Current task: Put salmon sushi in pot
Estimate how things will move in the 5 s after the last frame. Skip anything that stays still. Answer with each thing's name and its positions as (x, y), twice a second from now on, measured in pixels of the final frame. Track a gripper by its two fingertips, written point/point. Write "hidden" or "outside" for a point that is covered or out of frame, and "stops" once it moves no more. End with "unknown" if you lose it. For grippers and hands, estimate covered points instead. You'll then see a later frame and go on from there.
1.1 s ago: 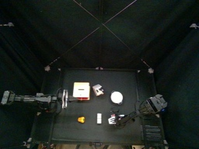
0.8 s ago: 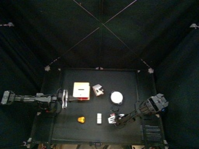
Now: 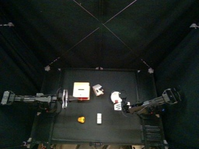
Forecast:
salmon sushi: (117, 102) (120, 94) (121, 94) (120, 94) (118, 95) (117, 95) (117, 95) stops
robot's right gripper: (113, 105)/(118, 104) (116, 96)/(120, 96) (116, 95)/(121, 95) (116, 96)/(121, 96) (114, 96)/(119, 97) (114, 97)/(119, 97) (114, 98)/(119, 97) stops

